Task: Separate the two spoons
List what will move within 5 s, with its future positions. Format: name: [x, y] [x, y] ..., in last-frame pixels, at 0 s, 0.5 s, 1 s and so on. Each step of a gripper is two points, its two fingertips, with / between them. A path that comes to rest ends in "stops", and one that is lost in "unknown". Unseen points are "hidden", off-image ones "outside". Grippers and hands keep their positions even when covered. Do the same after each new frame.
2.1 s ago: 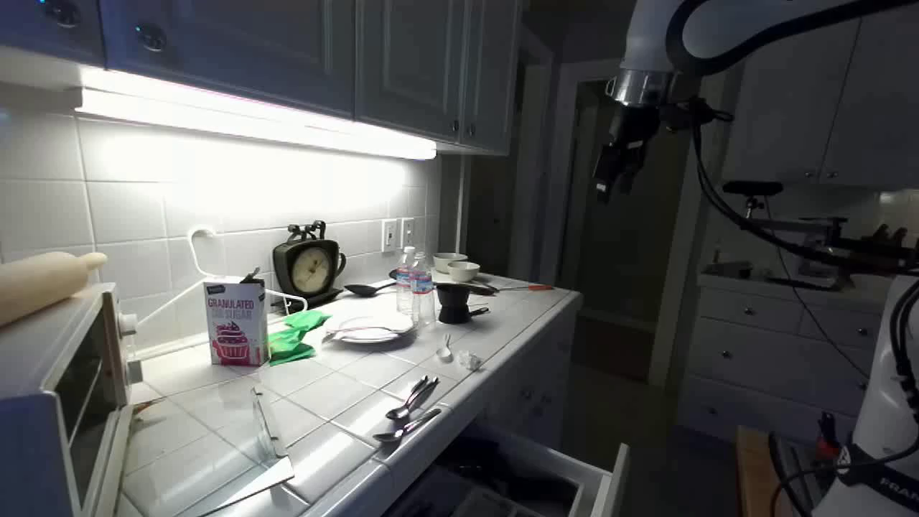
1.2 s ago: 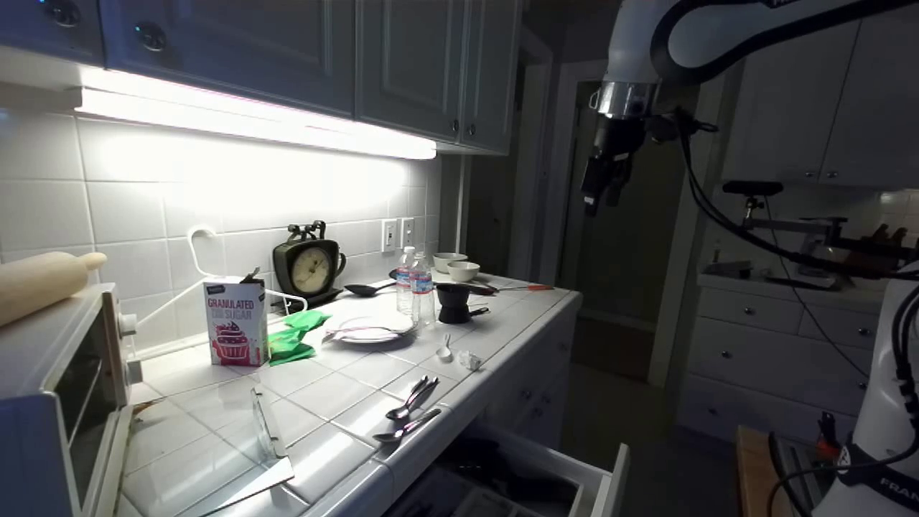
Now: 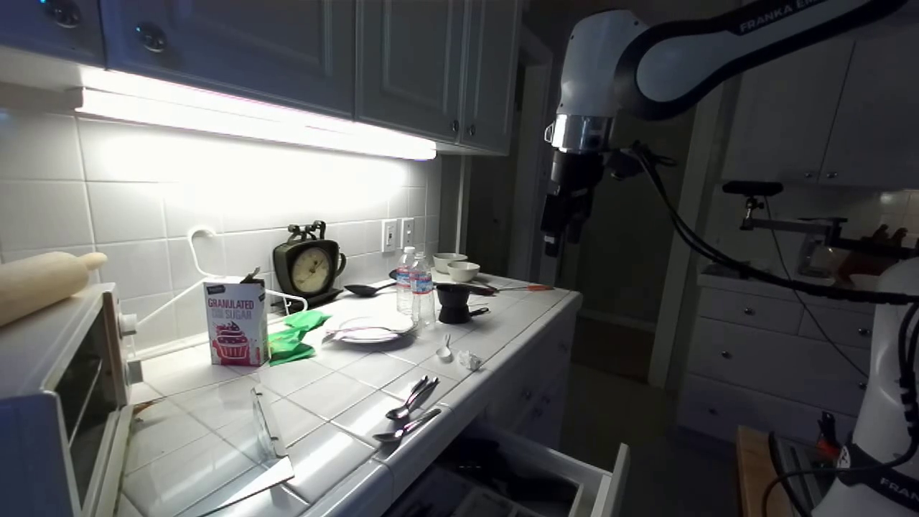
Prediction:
gripper: [571, 241]/[550, 254] [567, 261]/[538, 274] [534, 307]/[498, 316] [513, 317]/[475, 323] [513, 316]/[474, 323] [512, 316]/[473, 322] [494, 341]/[452, 345] [467, 356]/[426, 358] [450, 367]/[413, 368] [436, 375]/[412, 376] [429, 380]/[411, 381]

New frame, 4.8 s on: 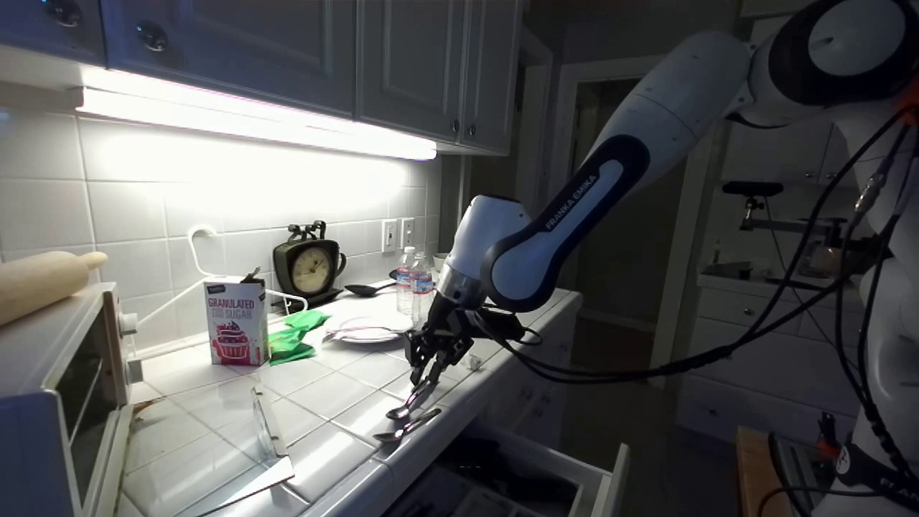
gripper: [430, 380]/[414, 381] [428, 378]/[406, 380] [425, 376]/[398, 377] [422, 376]/[397, 377] [418, 376]/[404, 377] [412, 377]/[412, 377] [412, 366]/[392, 367] [414, 374]/[371, 378] [409, 391]/[381, 395] [401, 394]/[397, 395] [399, 394]/[399, 394]

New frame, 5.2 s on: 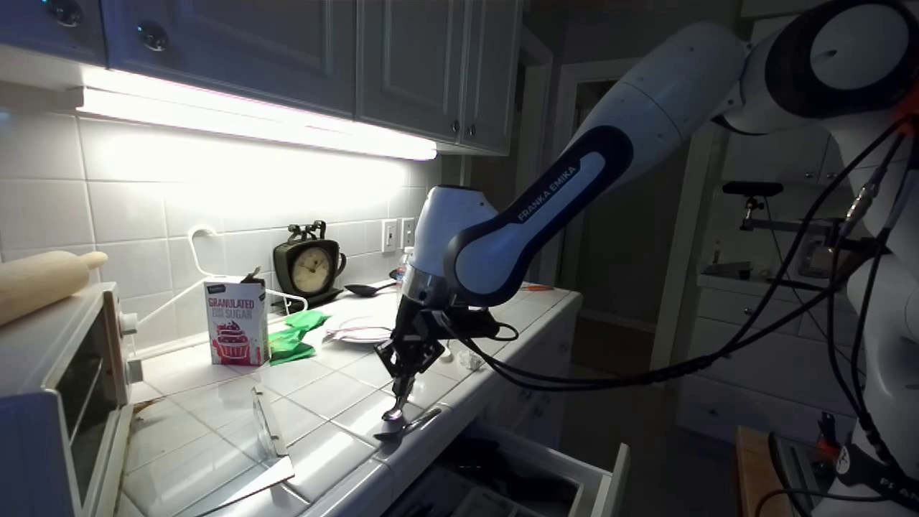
gripper: [398, 391]/[398, 392] [398, 384]/[390, 385] [408, 384]/[378, 389] [398, 393]/[388, 396] [394, 393]/[393, 393] [399, 384]/[381, 387] [405, 378]/[375, 383] [394, 387]/[390, 387] [397, 386]/[390, 387] [410, 382]/[378, 389] [406, 388]/[381, 394]

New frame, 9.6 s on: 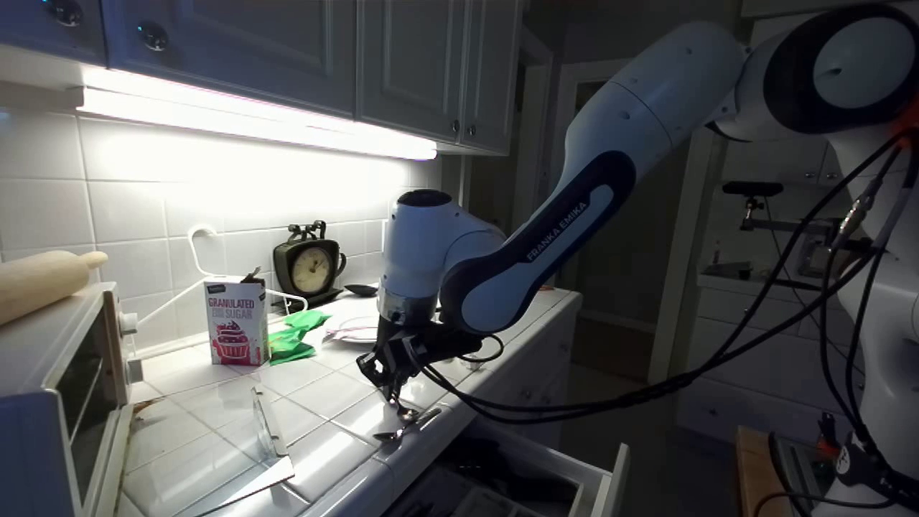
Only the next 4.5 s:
metal spoon: [396, 398] [396, 397] [395, 396] [394, 387] [395, 366] [404, 368] [413, 377] [418, 384] stops
gripper: [393, 393]/[388, 394] [395, 392]/[385, 395] [392, 392]/[387, 394] [390, 383]/[385, 385] [391, 360]/[386, 361] [401, 362]/[396, 363] [413, 373]/[408, 374] [419, 375]/[411, 377] [429, 363]/[399, 369] [456, 339]/[413, 345]

